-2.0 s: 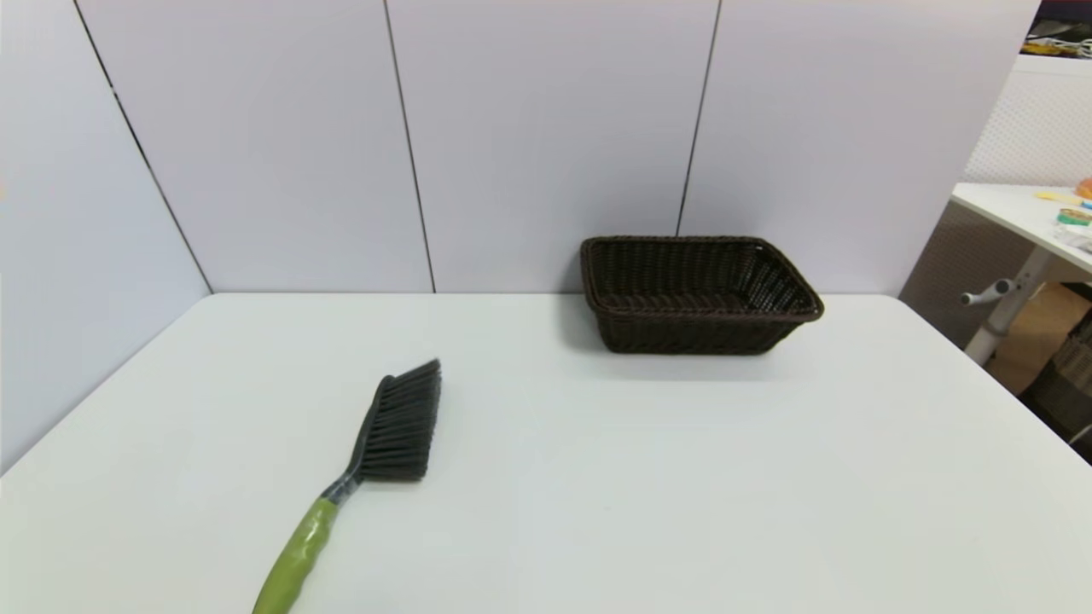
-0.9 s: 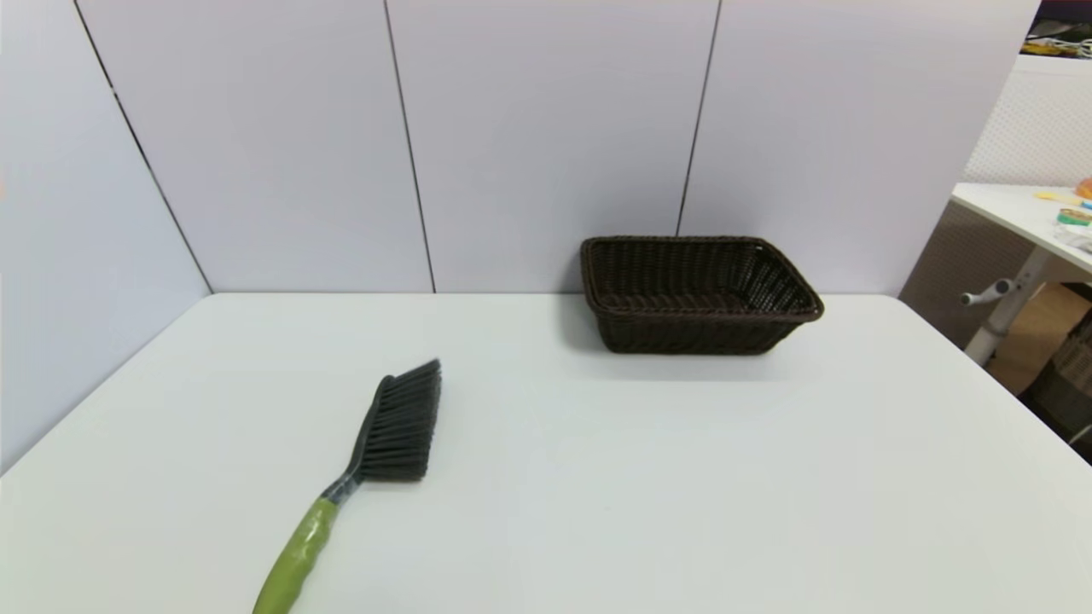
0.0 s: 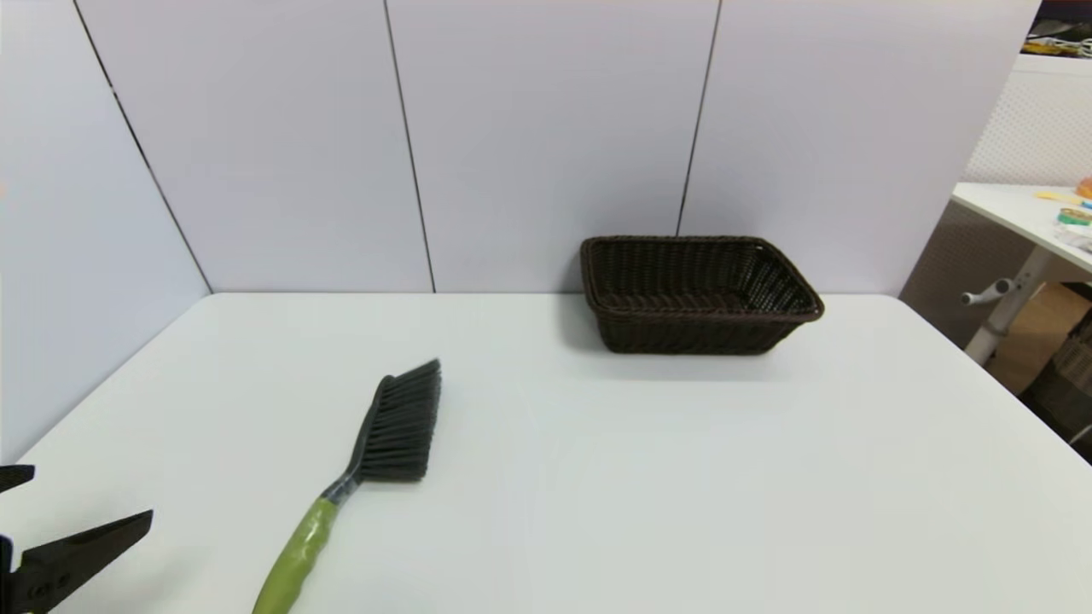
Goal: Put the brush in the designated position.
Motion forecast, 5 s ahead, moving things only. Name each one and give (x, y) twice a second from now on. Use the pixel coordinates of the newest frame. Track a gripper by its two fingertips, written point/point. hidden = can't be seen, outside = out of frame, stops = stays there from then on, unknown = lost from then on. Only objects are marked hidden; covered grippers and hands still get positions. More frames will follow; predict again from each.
robot's left gripper: (31, 470)/(152, 513) (178, 449)/(259, 500) (255, 466)/(322, 520) (282, 447)/(346, 502) (293, 446)/(357, 498) (299, 447)/(363, 498) (300, 449)/(363, 500) (303, 450)/(370, 496) (301, 460)/(371, 501) (309, 462)/(365, 495) (335, 471)/(344, 477)

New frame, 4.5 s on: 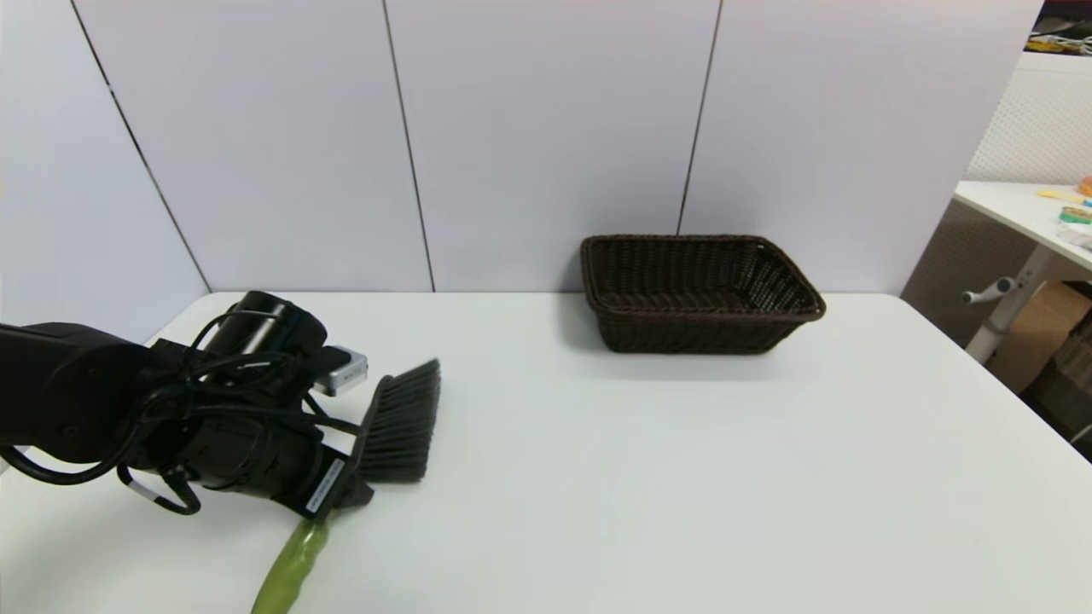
green-handled brush: (355, 478) (345, 471) (382, 421) (437, 359) (476, 327) (487, 324) (491, 332) (491, 338) stops
robot's left gripper: (311, 463)/(364, 493) (335, 471)/(344, 477) (357, 437)/(366, 442) (433, 351)/(442, 356) (468, 324)/(476, 327) (473, 325)/(481, 328) (477, 332)/(485, 335) (479, 339)/(487, 341) (479, 338)/(487, 340) (473, 338)/(493, 343) (459, 326)/(504, 338)

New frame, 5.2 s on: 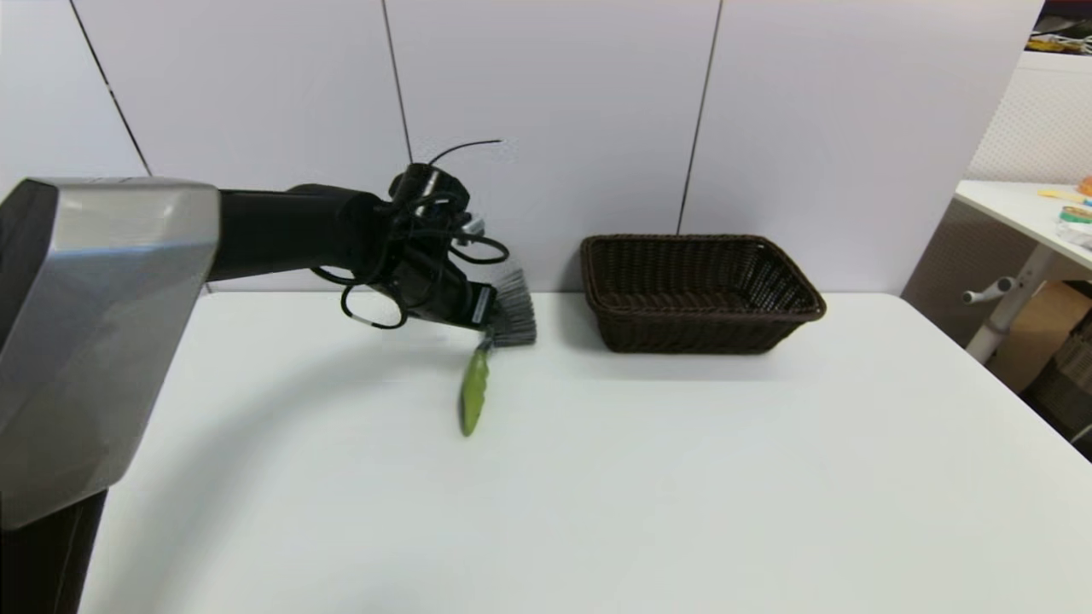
robot's left gripper: (450, 314)/(502, 326) (392, 308)/(459, 324) (267, 309)/(354, 327) (160, 335)/(263, 355) (70, 335)/(185, 358) outside/(78, 464) outside/(14, 548) outside outside outside outside

